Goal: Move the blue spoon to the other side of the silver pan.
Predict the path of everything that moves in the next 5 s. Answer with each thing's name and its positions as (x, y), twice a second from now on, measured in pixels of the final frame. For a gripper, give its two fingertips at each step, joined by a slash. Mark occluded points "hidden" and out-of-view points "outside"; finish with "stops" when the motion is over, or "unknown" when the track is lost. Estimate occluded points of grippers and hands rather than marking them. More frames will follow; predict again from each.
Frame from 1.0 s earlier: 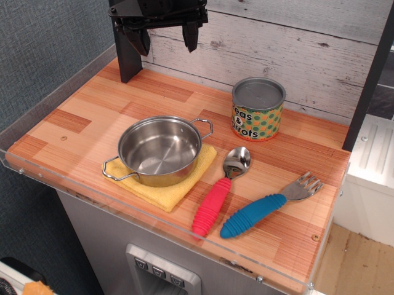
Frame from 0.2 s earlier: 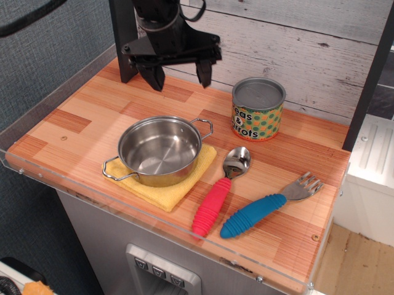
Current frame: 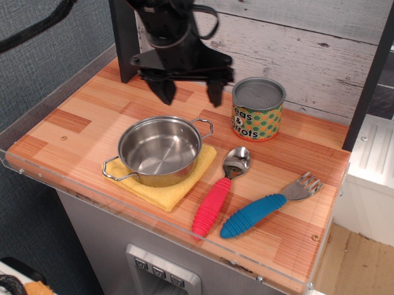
blue-handled fork: (272, 205) (272, 205) (272, 205) (272, 205) (272, 205) (254, 182) (235, 127) (188, 87) (130, 67) (114, 82) (107, 103)
black robot gripper: (168, 104)/(216, 106) (198, 136)/(246, 150) (217, 176)/(263, 202) (231, 198)/(274, 230) (243, 208)/(276, 238) (234, 189)/(254, 204) (219, 136)/(243, 146) (169, 98)/(194, 103) (113, 79)/(139, 84) (96, 94)/(120, 98) (89, 113)/(110, 119)

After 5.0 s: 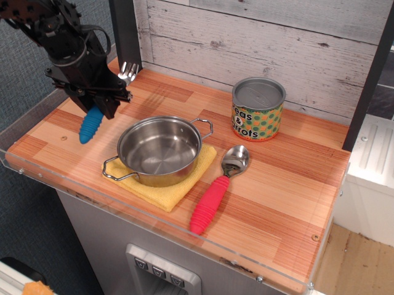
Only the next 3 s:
blue-handled fork: (107, 103) (101, 119) (100, 132) (98, 139) stops
black robot gripper: (89, 113)/(110, 119) (82, 129)/(102, 136) (81, 141)/(101, 148) (79, 144)/(105, 151) (79, 144)/(113, 153) (77, 121)/(115, 128) (75, 98)/(119, 102)

